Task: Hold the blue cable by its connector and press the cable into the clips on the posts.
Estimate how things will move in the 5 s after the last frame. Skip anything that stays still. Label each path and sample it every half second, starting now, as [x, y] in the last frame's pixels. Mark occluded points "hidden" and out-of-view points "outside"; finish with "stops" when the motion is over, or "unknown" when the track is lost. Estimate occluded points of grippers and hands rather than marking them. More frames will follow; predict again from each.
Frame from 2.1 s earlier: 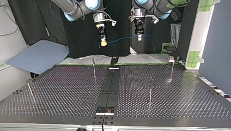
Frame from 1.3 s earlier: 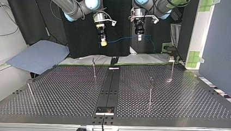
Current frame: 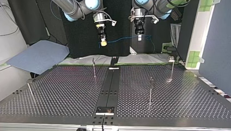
blue cable: [136, 38] [136, 38] [136, 37] [136, 36] [136, 35] [137, 35] [138, 36] [139, 36] [140, 43] [143, 50] [146, 55]
robot's left gripper: [140, 40] [140, 40] [140, 40] [140, 36] [141, 36] [141, 36] [142, 36] [144, 37] [147, 46] [153, 53] [158, 58]
robot's right gripper: [104, 43] [104, 43] [104, 43] [104, 43] [104, 43] [105, 39] [105, 40] [108, 45] [109, 51] [111, 55] [114, 62]

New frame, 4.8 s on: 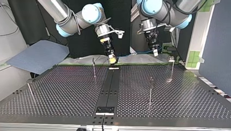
blue cable: [144, 53] [147, 59] [150, 63] [150, 67] [151, 71] [151, 74] [151, 76] [151, 76] [150, 79] stops
robot's left gripper: [156, 55] [160, 63] [167, 69] [164, 70] [164, 75] [163, 78] [163, 81] [165, 86] [162, 88] [164, 91] [163, 93]
robot's right gripper: [113, 59] [115, 65] [117, 67] [118, 72] [120, 76] [120, 79] [120, 80] [119, 82] [116, 84] stops

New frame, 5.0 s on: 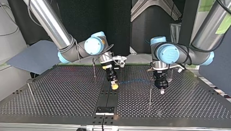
robot's left gripper: [163, 93] [168, 90] [162, 82] [162, 71] [161, 70] [160, 70] [157, 71] [157, 71] [154, 70] [149, 73] [140, 79]
robot's right gripper: [116, 84] [116, 84] [115, 84] [115, 84] [116, 83] [115, 83] [116, 83] [116, 83] [112, 84] [109, 85] [110, 85]

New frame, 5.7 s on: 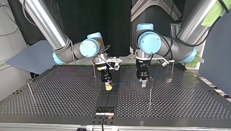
blue cable: [146, 80] [146, 80] [146, 81] [145, 80] [141, 76] [139, 73] [139, 70] [138, 68] [137, 67] stops
robot's left gripper: [143, 84] [143, 90] [142, 90] [141, 89] [132, 78] [125, 73] [121, 65] [118, 61] [115, 58] [111, 57] [110, 55]
robot's right gripper: [110, 85] [109, 86] [109, 86] [109, 85] [100, 78] [97, 70] [96, 64] [93, 61] [87, 58] [86, 54] [86, 55]

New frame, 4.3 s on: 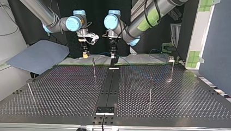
blue cable: [137, 67] [137, 67] [137, 66] [137, 66] [136, 67] [135, 68] [134, 69] [134, 69] stops
robot's left gripper: [113, 58] [110, 56] [110, 54] [107, 54] [103, 55] [103, 57] [100, 58] [100, 59] [99, 59] [98, 61] [99, 64]
robot's right gripper: [87, 54] [86, 55] [86, 54] [84, 54] [84, 56] [81, 59] [78, 59] [76, 60] [77, 60] [76, 61] [76, 62]

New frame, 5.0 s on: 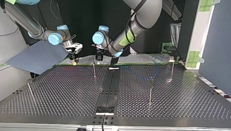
blue cable: [134, 70] [134, 72] [134, 73] [135, 75] [135, 74] [134, 73] [133, 71] stops
robot's left gripper: [99, 64] [100, 66] [100, 70] [102, 73] [103, 71] [104, 66] [97, 61] [99, 53] [97, 55] [96, 58] [96, 58]
robot's right gripper: [76, 62] [76, 63] [75, 64] stops

